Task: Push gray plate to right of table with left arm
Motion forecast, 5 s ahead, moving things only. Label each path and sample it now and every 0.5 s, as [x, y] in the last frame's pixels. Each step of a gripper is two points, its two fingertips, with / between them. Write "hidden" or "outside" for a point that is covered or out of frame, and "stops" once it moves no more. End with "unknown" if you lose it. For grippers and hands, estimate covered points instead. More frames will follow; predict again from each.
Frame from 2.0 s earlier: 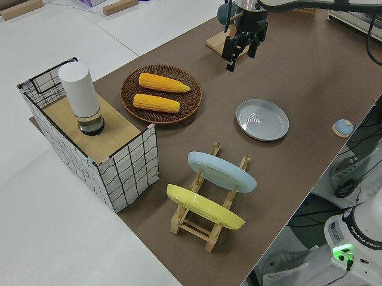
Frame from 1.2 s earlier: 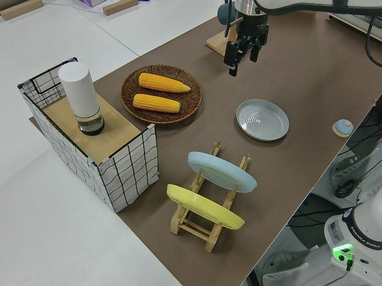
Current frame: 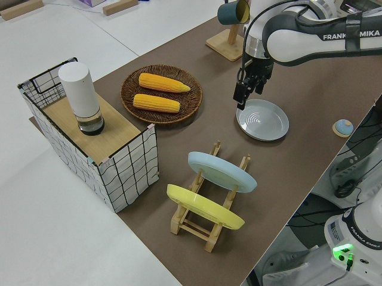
gray plate: [263, 120] [263, 120] [263, 120] [263, 120] [263, 120] [265, 118] [267, 116] [274, 110] [287, 96] [301, 82] [312, 70]
black robot gripper: [241, 108]/[258, 93] [244, 127]/[261, 111] [245, 135]/[260, 121] [245, 139]/[259, 125] [245, 143]/[258, 130] [249, 140]/[259, 131] [256, 135]/[261, 129] [265, 127]/[268, 123] [281, 111]/[284, 108] [297, 96]/[299, 93] [310, 83]/[312, 79]

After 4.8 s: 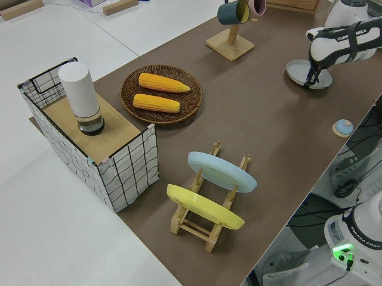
gray plate: [309, 74] [316, 63] [320, 58] stops
black robot gripper: [306, 87]/[309, 83] [315, 76]/[317, 73] [318, 71]/[320, 68] [316, 70]/[321, 66] [313, 69]/[320, 64] [295, 61]/[304, 54] [267, 48]/[277, 38] [254, 52]/[267, 40] [246, 62]/[262, 49] [252, 67]/[267, 52] [259, 71]/[274, 54]

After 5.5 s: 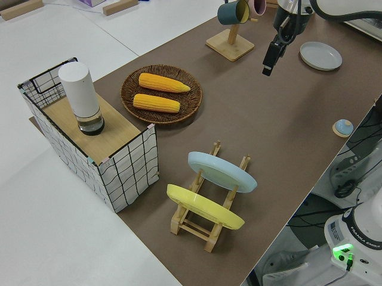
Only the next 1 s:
black robot gripper: [266, 74]/[280, 57] [267, 67]/[281, 49] [267, 62]/[282, 44]

